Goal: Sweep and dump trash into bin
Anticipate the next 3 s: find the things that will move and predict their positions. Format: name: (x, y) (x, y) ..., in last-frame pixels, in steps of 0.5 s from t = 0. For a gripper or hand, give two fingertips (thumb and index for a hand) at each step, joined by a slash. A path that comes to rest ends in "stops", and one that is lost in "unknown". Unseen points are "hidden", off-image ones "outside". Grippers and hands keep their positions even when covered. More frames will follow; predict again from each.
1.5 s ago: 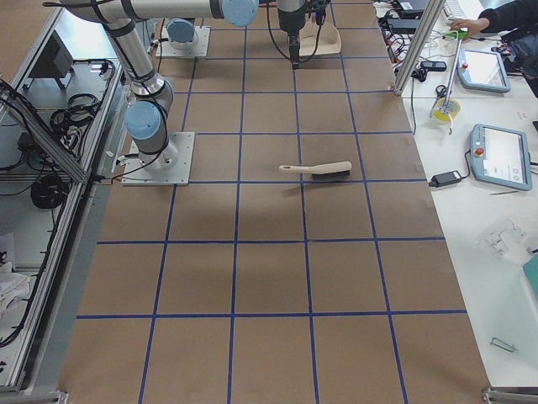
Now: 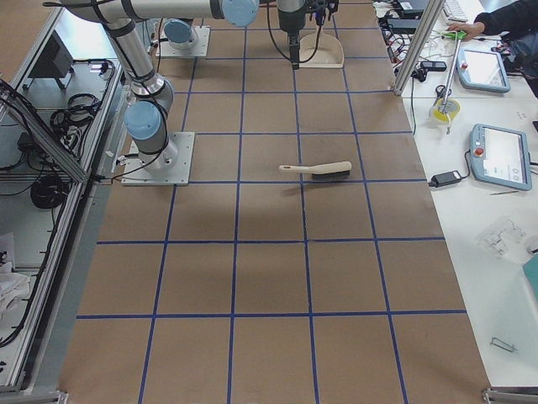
human hand: (461, 40)/(447, 30) (470, 34)/(460, 26) (480, 29)/(472, 21) (476, 13)/(467, 7) outside outside outside
robot's left gripper: (327, 24)/(311, 23) (327, 17)/(310, 20) (317, 4)/(303, 10) outside outside stops

